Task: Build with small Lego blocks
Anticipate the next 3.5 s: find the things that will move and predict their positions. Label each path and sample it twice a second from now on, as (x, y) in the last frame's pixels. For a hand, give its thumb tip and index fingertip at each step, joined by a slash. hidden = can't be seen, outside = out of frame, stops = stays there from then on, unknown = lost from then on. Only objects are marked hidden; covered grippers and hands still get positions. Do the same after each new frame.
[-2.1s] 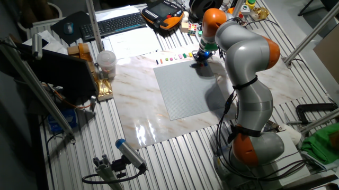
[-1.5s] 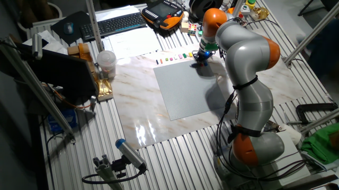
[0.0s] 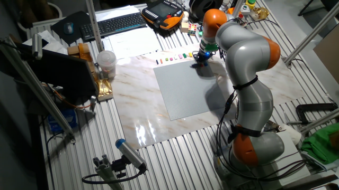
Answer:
human hand: outside outside outside outside outside (128, 4)/(126, 7) (131, 8)/(130, 13) (132, 11)/(134, 17)

